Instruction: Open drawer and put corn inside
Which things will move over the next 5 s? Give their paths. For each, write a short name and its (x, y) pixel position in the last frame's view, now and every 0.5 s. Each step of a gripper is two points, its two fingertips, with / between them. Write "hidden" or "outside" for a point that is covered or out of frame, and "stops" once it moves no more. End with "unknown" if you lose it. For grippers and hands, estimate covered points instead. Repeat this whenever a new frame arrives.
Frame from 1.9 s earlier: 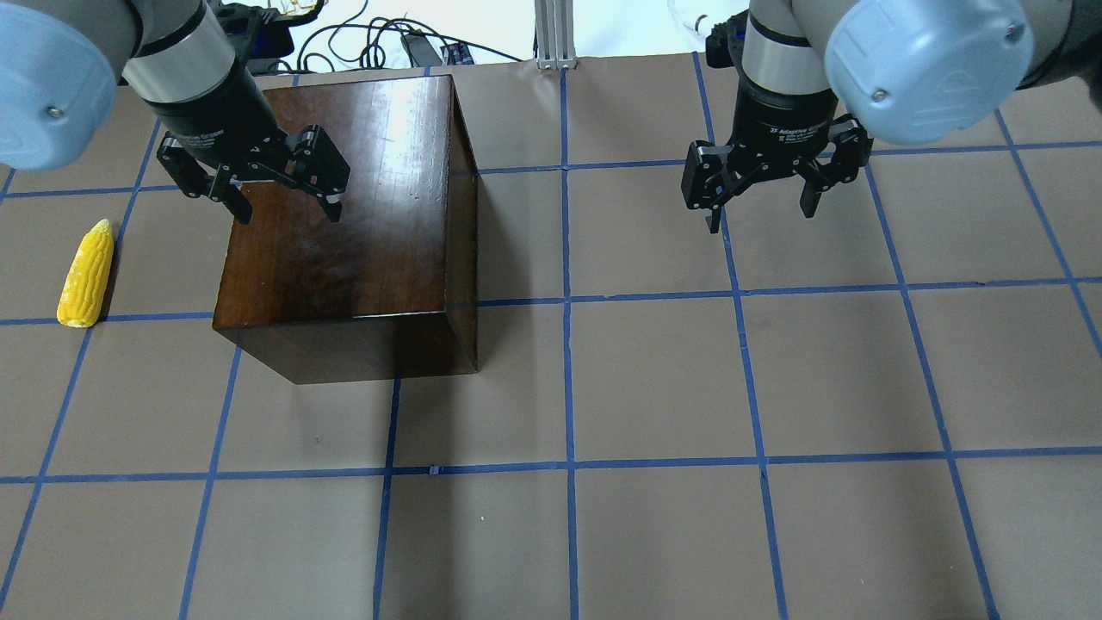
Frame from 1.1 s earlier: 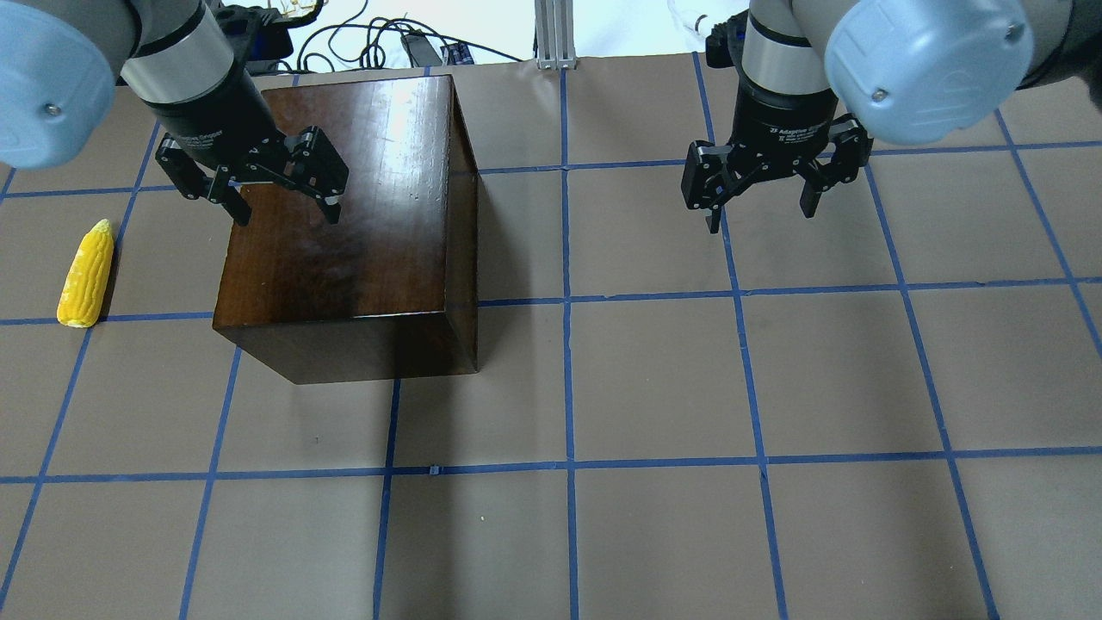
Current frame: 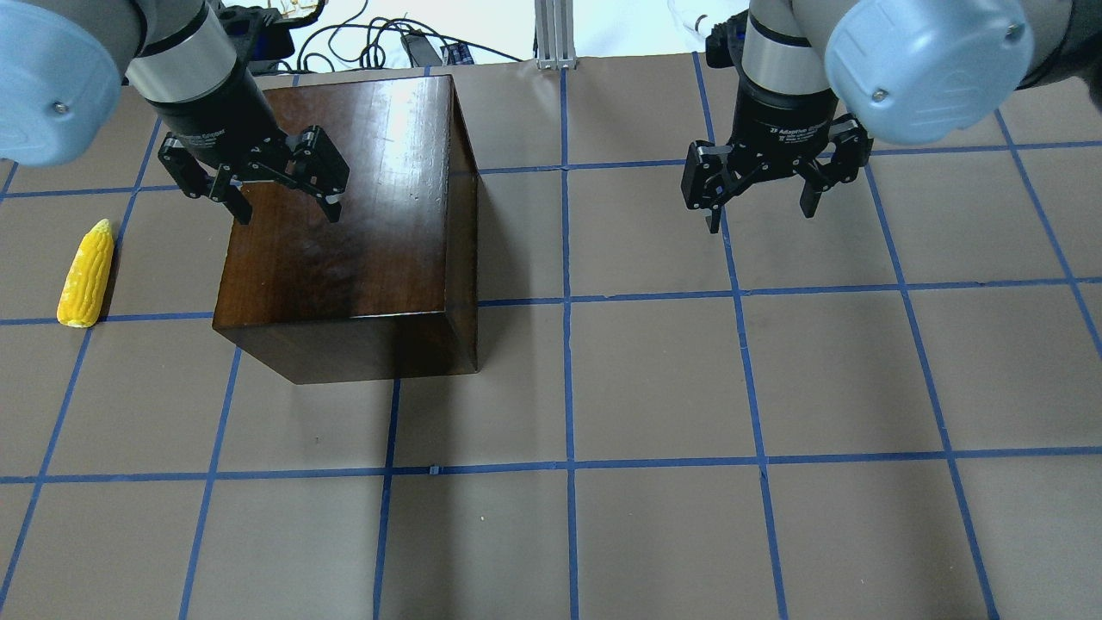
robot's left gripper: (253, 218)/(334, 215) (252, 217)/(334, 214) (251, 209)/(333, 205) (214, 198)/(295, 189) (146, 182)/(225, 171) (94, 172)/(165, 163) (94, 178)/(154, 170) (126, 186)/(178, 177) (160, 203)/(206, 191) (190, 221)/(231, 205) (201, 232)/(241, 214)

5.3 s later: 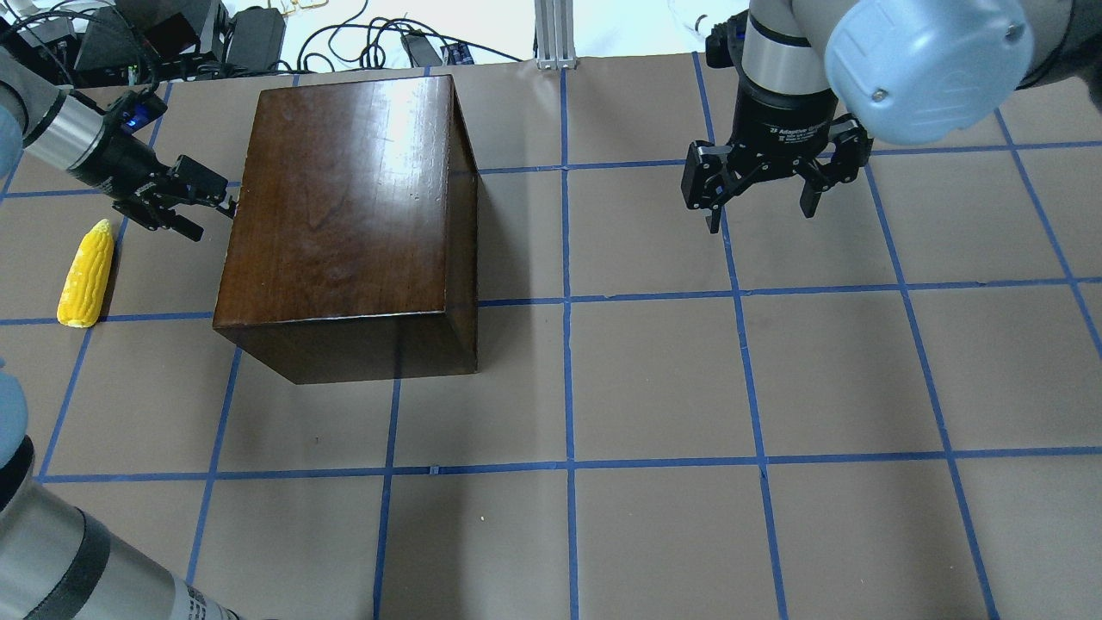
wooden drawer with white handle: hidden hidden hidden hidden (294, 224) (286, 224) (278, 224) (271, 225) (264, 226) (253, 226) (243, 227)
robot's left gripper: (204, 235)/(244, 217) (212, 238)/(251, 219) (217, 242)/(254, 223) (221, 249)/(258, 230) (217, 247)/(255, 228) (206, 249)/(245, 231) (197, 245)/(236, 227) (187, 246)/(226, 228) (182, 243)/(221, 226) (163, 243)/(203, 227) (154, 243)/(194, 228)

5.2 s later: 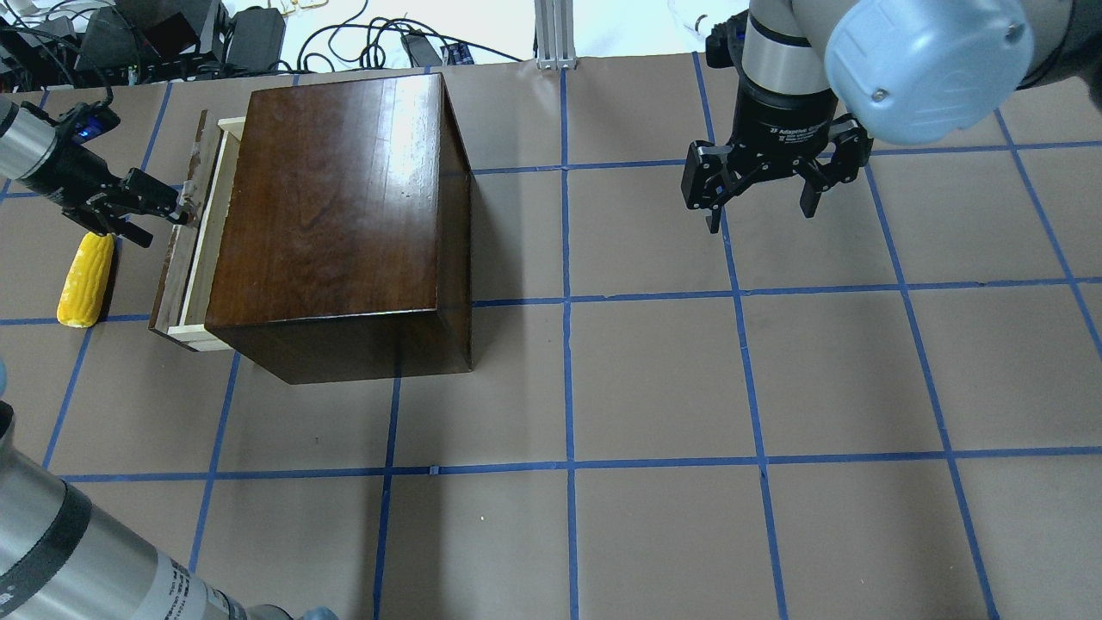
wooden drawer with white handle: (239, 227) (228, 228) (219, 229) (212, 230) (205, 231) stops
robot's left gripper: (150, 240)/(191, 226) (137, 239)/(178, 227) (125, 238)/(166, 227) (114, 235)/(156, 224) (109, 237)/(151, 227) (85, 218)/(130, 210) (34, 222)/(87, 213) (11, 247)/(70, 239) (24, 269)/(83, 262) (45, 281)/(102, 274) (63, 289)/(113, 283)

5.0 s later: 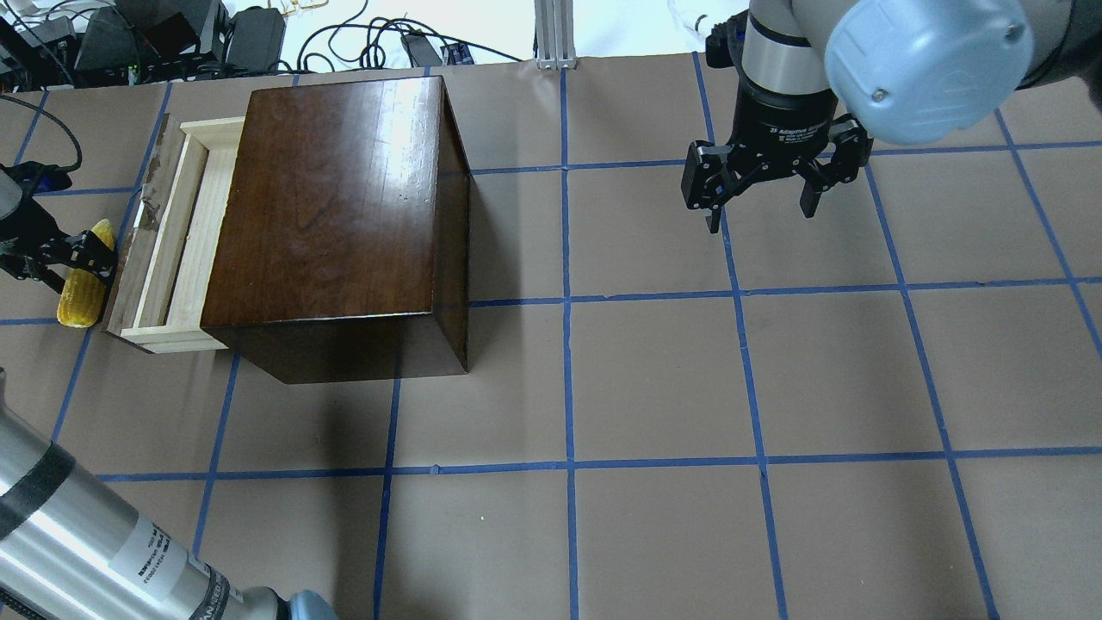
yellow corn cob: (86, 274) (78, 262) (67, 229) (67, 177) (93, 140) (159, 149) (198, 190) (205, 198) (208, 211) stops
robot's left gripper: (64, 289)/(113, 283) (76, 285)/(102, 282) (53, 242)/(80, 240) (49, 178)/(70, 179) (101, 147)/(120, 147) (171, 179)/(189, 176) (201, 208)/(218, 204) (207, 216)/(223, 212) (194, 220)/(235, 211) (176, 214)/(231, 201) (145, 194)/(206, 182)

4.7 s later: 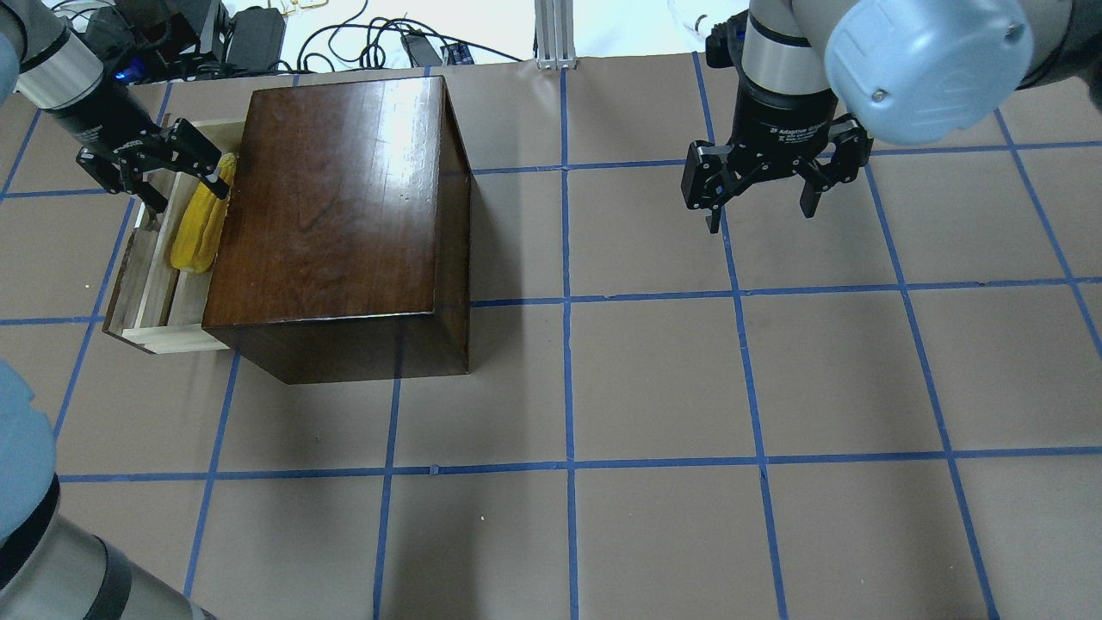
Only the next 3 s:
robot's left gripper: (165, 206)/(222, 193) (134, 174)/(200, 165) (187, 137)/(261, 143) (249, 155)/(326, 161) (281, 199)/(357, 199) (271, 224)/(350, 225) (264, 219)/(344, 220)

